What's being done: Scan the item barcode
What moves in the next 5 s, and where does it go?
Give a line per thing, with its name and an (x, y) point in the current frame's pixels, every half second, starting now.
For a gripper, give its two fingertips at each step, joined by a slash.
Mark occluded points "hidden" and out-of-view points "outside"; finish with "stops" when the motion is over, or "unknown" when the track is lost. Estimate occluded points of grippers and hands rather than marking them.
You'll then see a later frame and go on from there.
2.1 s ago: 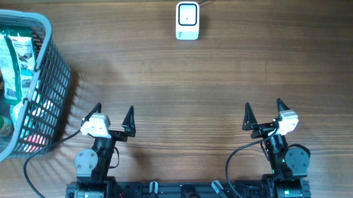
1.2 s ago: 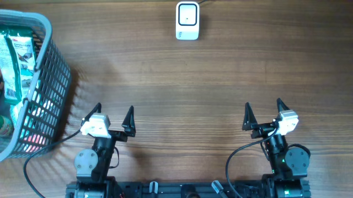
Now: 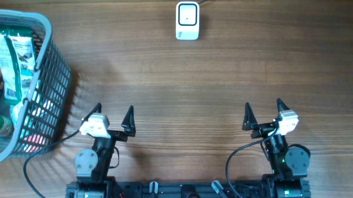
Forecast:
light teal wipes packet: (22, 114) (22, 114) (22, 114) hidden hidden hidden hidden (22, 114) (22, 114) (24, 114) (30, 114)
robot's left gripper: (102, 104)/(130, 107) (100, 107)/(129, 110) (96, 96)/(126, 98) (93, 89)/(123, 88) (42, 67)/(82, 56) outside outside outside outside (0, 125)/(3, 110) outside

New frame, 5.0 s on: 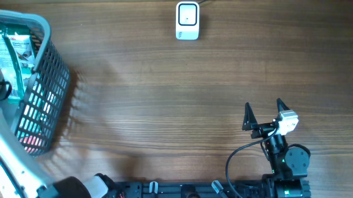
jar with green lid: hidden (84, 38) (152, 70) (194, 88) stops
large green and white glove pouch: (17, 64) hidden hidden (17, 64) (17, 64) (17, 64) (17, 64) (17, 64) (17, 63) (16, 91) (16, 99)
robot's left gripper: outside (76, 46)/(89, 32) (163, 75)/(179, 71) (191, 87)/(206, 88) (169, 49)/(202, 49) outside/(7, 13) outside (24, 120)/(25, 96) (31, 108)/(31, 108) outside outside

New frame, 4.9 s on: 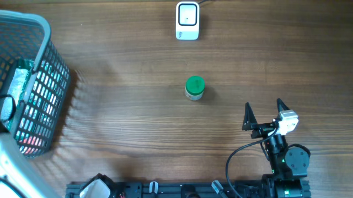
light teal wipes packet: (30, 114) (30, 114) (29, 99) (29, 99) (36, 54) (102, 80) (142, 96) (149, 100) stops
robot's left gripper: outside (21, 100)/(24, 72) (43, 92)/(49, 75) (42, 84)/(42, 83) (10, 60)/(10, 60) (102, 88)/(102, 87) (133, 98)/(133, 98) (128, 104)/(150, 93) (16, 54)/(42, 25) (6, 130)/(1, 101) (38, 145)/(35, 121)

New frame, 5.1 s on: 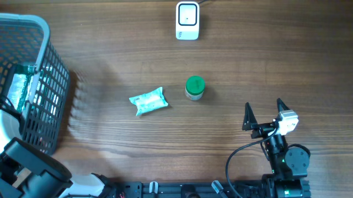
small red tissue pack: hidden hidden hidden (133, 59) (163, 86) (173, 92) stops
robot's left gripper: (39, 145)/(36, 122) (28, 129)/(28, 129) outside (125, 57)/(125, 57) (165, 89)/(167, 89) (125, 57)/(153, 43) outside (27, 116)/(31, 87) (47, 117)/(55, 92) (52, 118)/(59, 94) (57, 118)/(63, 98)

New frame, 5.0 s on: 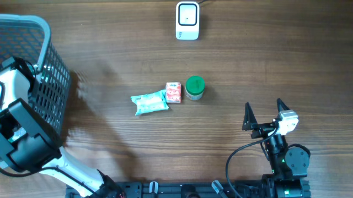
small green gum pack: hidden hidden hidden hidden (217, 81) (224, 90) stops
large green and white glove pouch: (19, 105) (19, 105) (20, 105) (20, 105) (20, 105) (20, 105) (20, 105) (20, 105) (20, 105) (19, 102) (23, 88)
robot's left gripper: (57, 117)/(63, 99) (52, 117)/(59, 102) outside (114, 45)/(131, 30) (207, 72)/(227, 70) (213, 77)/(238, 83) (125, 10)/(160, 5) outside (29, 127)/(25, 101) (30, 132)/(27, 114) outside

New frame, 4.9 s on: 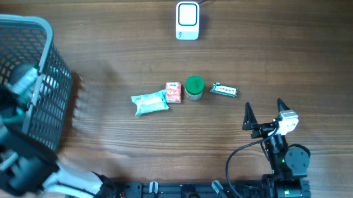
large green and white glove pouch: (22, 92) (26, 70) (120, 100) (165, 117) (175, 116) stops
robot's left gripper: (20, 108)/(20, 107) outside (102, 102)/(102, 102) (154, 114)/(155, 114) (110, 71)/(134, 51) outside/(49, 13) outside outside outside outside/(21, 195) (42, 140)/(67, 123)

